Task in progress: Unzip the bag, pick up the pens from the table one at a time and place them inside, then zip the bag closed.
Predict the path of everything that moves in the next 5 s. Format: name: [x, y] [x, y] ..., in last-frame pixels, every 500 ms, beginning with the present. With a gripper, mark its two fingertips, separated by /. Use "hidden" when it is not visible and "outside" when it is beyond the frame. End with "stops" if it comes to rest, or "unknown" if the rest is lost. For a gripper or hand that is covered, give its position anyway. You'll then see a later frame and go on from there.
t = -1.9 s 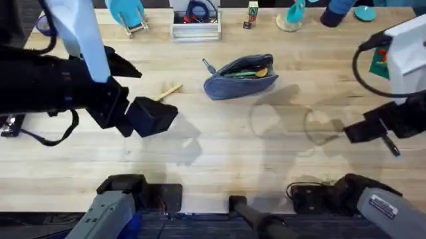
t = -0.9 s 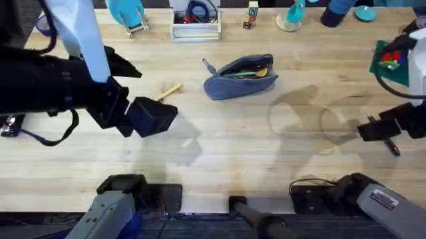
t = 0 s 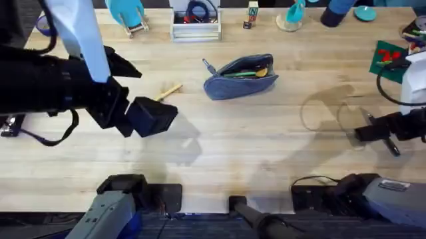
black pen: [383, 135] [383, 135] [383, 135] [380, 135] [375, 119] [356, 88] [322, 61] [284, 45] [260, 47] [253, 55] [252, 61]
right gripper: [375, 122]/[355, 134] [375, 121]/[356, 133] [379, 122]/[363, 129] [377, 124]/[369, 127] [371, 109]/[366, 112] [351, 81]/[346, 84] [318, 57]/[313, 60] [281, 43]/[277, 46] [259, 44]/[255, 48] [252, 48]/[249, 57] [250, 46]/[250, 66]

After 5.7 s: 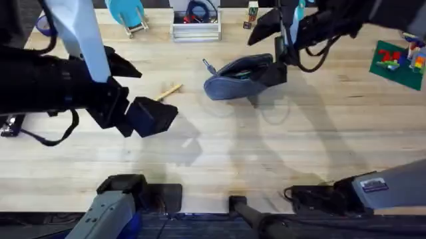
left gripper: [142, 75]/[178, 111] [142, 75]/[178, 111] [142, 75]/[178, 111] [142, 75]/[178, 111] [142, 75]/[178, 111] [139, 72]/[176, 106] [142, 69]/[176, 96] [155, 75]/[178, 93] [157, 79]/[176, 97] [159, 82]/[178, 99] [162, 83]/[180, 100]
right gripper: [248, 44]/[250, 78] [277, 56]/[269, 89] [306, 68]/[287, 100] [328, 87]/[304, 122] [333, 91]/[308, 129] stops

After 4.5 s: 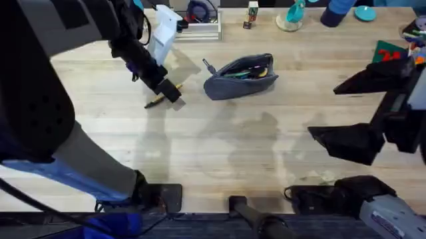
yellow pen: [164, 96] [164, 96] [164, 96] [164, 97] [166, 97] [166, 98] [165, 87] [178, 56] [223, 36] [259, 44] [256, 63]
left gripper: [159, 82]/[178, 99] [162, 83]/[180, 100] [164, 84]/[182, 102] [168, 87]/[181, 100] [173, 90]/[178, 95] [174, 91]/[178, 94] [172, 79]/[176, 83] [186, 45]/[189, 49] [232, 26]/[236, 29] [268, 38]/[272, 41] [264, 57]/[267, 61]

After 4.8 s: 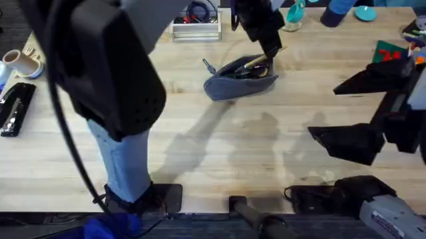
yellow pen: [260, 59] [250, 68] [249, 70] [248, 72] [247, 75] [246, 79] stops
left gripper: [269, 52]/[272, 56] [258, 64]/[259, 69] [253, 67]/[255, 72] [249, 70]/[251, 75] [245, 68]/[251, 80] [243, 62]/[255, 86] [245, 53]/[259, 77] [237, 41]/[255, 66] [206, 31]/[230, 56] [185, 43]/[214, 73] [166, 60]/[199, 102]
right gripper: [333, 91]/[308, 128] [333, 91]/[308, 128] [333, 91]/[308, 128] [333, 91]/[308, 128] [333, 91]/[308, 128] [333, 91]/[308, 128] [333, 91]/[308, 128] [333, 94]/[308, 131] [333, 97]/[308, 133] stops

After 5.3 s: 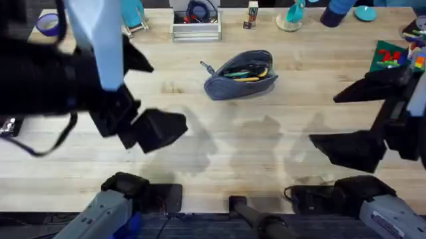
left gripper: [154, 70]/[187, 123] [155, 90]/[186, 141] [164, 83]/[188, 130] [172, 78]/[189, 118] [182, 73]/[193, 106] [179, 69]/[190, 100] [186, 74]/[194, 103] [191, 77]/[197, 106] [192, 77]/[198, 108] [189, 76]/[195, 106] [187, 74]/[194, 104]
right gripper: [333, 100]/[309, 136] [333, 100]/[309, 136] [333, 100]/[309, 136] [333, 99]/[308, 134] [329, 92]/[302, 125] [306, 82]/[284, 110] [275, 66]/[257, 97] [252, 65]/[236, 98] [231, 67]/[218, 96] [217, 70]/[205, 96] [209, 72]/[196, 96]

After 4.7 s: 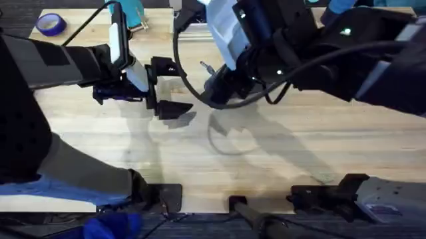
right gripper: [212, 72]/[200, 98] [207, 72]/[192, 95] [206, 74]/[190, 97] [204, 70]/[186, 94] [203, 69]/[184, 92] [203, 68]/[184, 92] [203, 68]/[184, 92] [205, 66]/[186, 88] [205, 66]/[190, 83] [204, 67]/[195, 77] [204, 67]/[196, 74]

